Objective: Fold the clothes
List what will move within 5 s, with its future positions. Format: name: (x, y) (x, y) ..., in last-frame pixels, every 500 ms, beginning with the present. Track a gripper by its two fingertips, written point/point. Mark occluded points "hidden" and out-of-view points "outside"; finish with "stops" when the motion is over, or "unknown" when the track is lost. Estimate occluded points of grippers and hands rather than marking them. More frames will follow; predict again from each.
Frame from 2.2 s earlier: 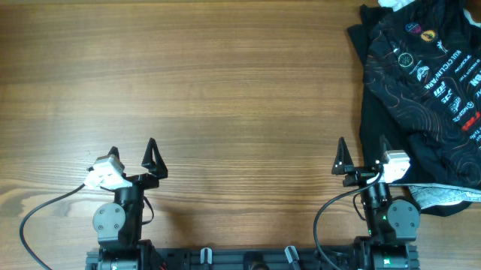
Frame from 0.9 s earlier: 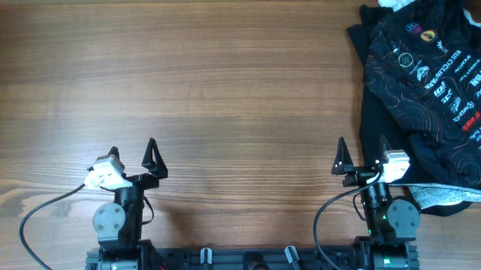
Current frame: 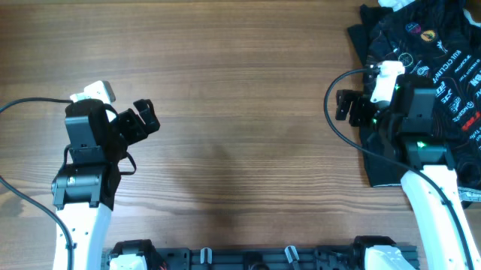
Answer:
black printed T-shirt: (430, 86) (399, 82) (365, 77) (339, 72) (346, 71) (218, 89) (214, 90) (214, 91) (214, 92) (218, 54) (225, 45)
robot's left gripper: (112, 116)/(148, 102) (112, 116)/(149, 102) (112, 115)/(148, 101) (148, 97)/(181, 89) (228, 113)/(241, 113) (111, 88)/(111, 88) (102, 82)/(102, 82) (104, 87)/(104, 87) (104, 88)/(104, 88) (62, 15)/(62, 15) outside
robot's right gripper: (340, 92)/(380, 94) (420, 133)/(434, 141) (271, 85)/(272, 85) (285, 70)/(324, 65) (345, 83)/(385, 92) (318, 91)/(343, 95) (245, 103)/(258, 102) (249, 98)/(271, 102) (253, 102)/(268, 104) (308, 9)/(308, 9) (351, 11)/(351, 11)

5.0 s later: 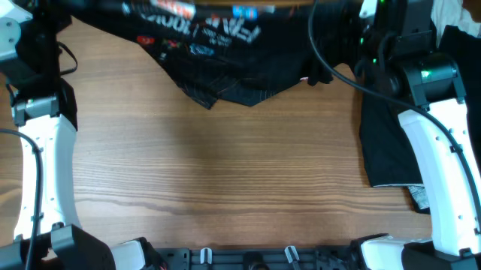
black printed T-shirt: (225, 45) (207, 68) (188, 91) (165, 108) (140, 117) (129, 123) (137, 119) (175, 109) (213, 98) (213, 98) (216, 89)
robot's left gripper: outside outside (120, 94)/(143, 69) (193, 128)/(193, 128) (57, 111)/(57, 111) (60, 113)/(60, 113) (93, 98)/(93, 98) (182, 117)/(210, 109) (125, 159)/(149, 137) (147, 147)/(147, 147) (115, 108)/(115, 108)
robot's right gripper: (351, 11)/(351, 11) (287, 46)/(288, 46) (311, 51)/(349, 50) (310, 55)/(343, 54) (203, 106)/(221, 94) (175, 112)/(192, 104) (248, 56)/(248, 56) (294, 72)/(323, 75) (250, 124)/(267, 122) (248, 129)/(267, 128) (261, 124)/(261, 124)

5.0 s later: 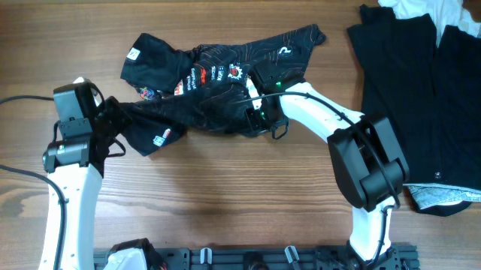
black printed T-shirt: (216, 89) (229, 79) (235, 81) (242, 83) (230, 79) (206, 71) (194, 68) (200, 74) (207, 80) (218, 77) (228, 66)
robot's left gripper: (115, 108)/(115, 108) (89, 55)/(89, 55) (210, 108)/(227, 107) (194, 127)/(216, 126) (227, 117)/(227, 117) (125, 39)/(125, 39) (100, 31)/(100, 31) (112, 37)/(112, 37) (112, 38)/(112, 38) (46, 8)/(46, 8) outside
robot's right gripper: (261, 124)/(261, 124) (346, 55)/(347, 55) (370, 85)/(370, 85) (370, 84)/(371, 84) (370, 85)/(371, 85) (357, 65)/(357, 65) (345, 103)/(352, 102) (266, 119)/(286, 111) (271, 115)/(271, 115) (356, 20)/(357, 20) outside

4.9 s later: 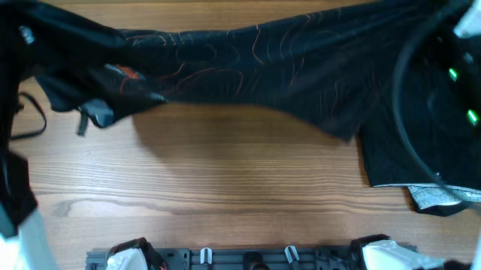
black printed T-shirt: (233, 64) (219, 72) (223, 79) (228, 87) (228, 87) (226, 84) (225, 84) (227, 88) (226, 95) (224, 101) (222, 108)
robot's left gripper: (15, 7)/(15, 7) outside outside (153, 131)/(153, 131) (106, 154)/(106, 154) (129, 82)/(132, 80) (109, 115)/(134, 100) (127, 135)/(127, 135) (108, 149)/(123, 137) (116, 123)/(120, 120) (91, 154)/(97, 146)
robot's right gripper: (424, 3)/(425, 3) outside outside (358, 109)/(359, 109) (358, 127)/(358, 127) (343, 75)/(351, 77) (338, 108)/(357, 113) (342, 130)/(343, 130) (343, 150)/(356, 154) stops

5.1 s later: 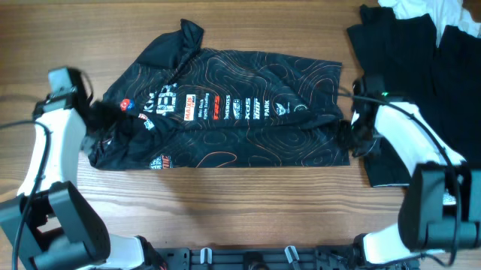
black printed T-shirt: (222, 110) (222, 110) (222, 110) (222, 111) (222, 112) (221, 120) (221, 130) (219, 137) (215, 135) (210, 133) (205, 133)
robot's left gripper: (90, 143)/(114, 119) (130, 30)/(161, 24) (160, 41)/(174, 40) (159, 50)/(159, 50) (156, 66)/(156, 66) (131, 90)/(131, 90) (116, 128)/(117, 127) (105, 135)/(123, 123) (106, 127)/(124, 114) (107, 124)/(125, 111) (115, 122)/(133, 109)
robot's right gripper: (341, 143)/(362, 150) (337, 93)/(365, 99) (334, 89)/(364, 94) (324, 62)/(349, 66) (334, 59)/(335, 59) (356, 86)/(357, 87) (359, 128)/(368, 130) (341, 128)/(366, 130) (330, 137)/(331, 137) (318, 96)/(319, 96) (237, 113)/(254, 108)

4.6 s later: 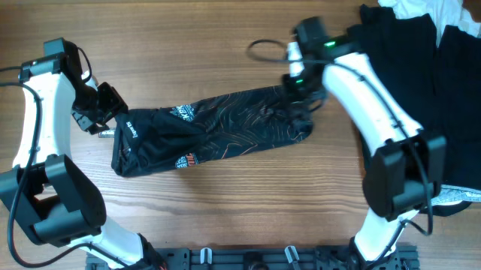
black printed T-shirt: (209, 132) (204, 133) (201, 133) (191, 131) (189, 128) (198, 127) (203, 127) (210, 127) (219, 127) stops
robot's left gripper: (108, 124)/(125, 111) (115, 122)/(134, 109) (120, 145)/(145, 130) (137, 134)/(137, 134) (96, 113)/(96, 113) (230, 107)/(244, 106) (129, 96)/(147, 82) (118, 104)/(137, 88) (123, 110)/(143, 94) (131, 109)/(152, 95) (131, 109)/(152, 95)
robot's right gripper: (289, 98)/(291, 98) (243, 111)/(260, 106) (300, 98)/(324, 98) (301, 100)/(324, 101) (316, 100)/(339, 102) (315, 100)/(339, 102) (240, 101)/(261, 92) (217, 112)/(219, 112) (269, 130)/(281, 131) (235, 121)/(255, 114) (262, 98)/(262, 98)

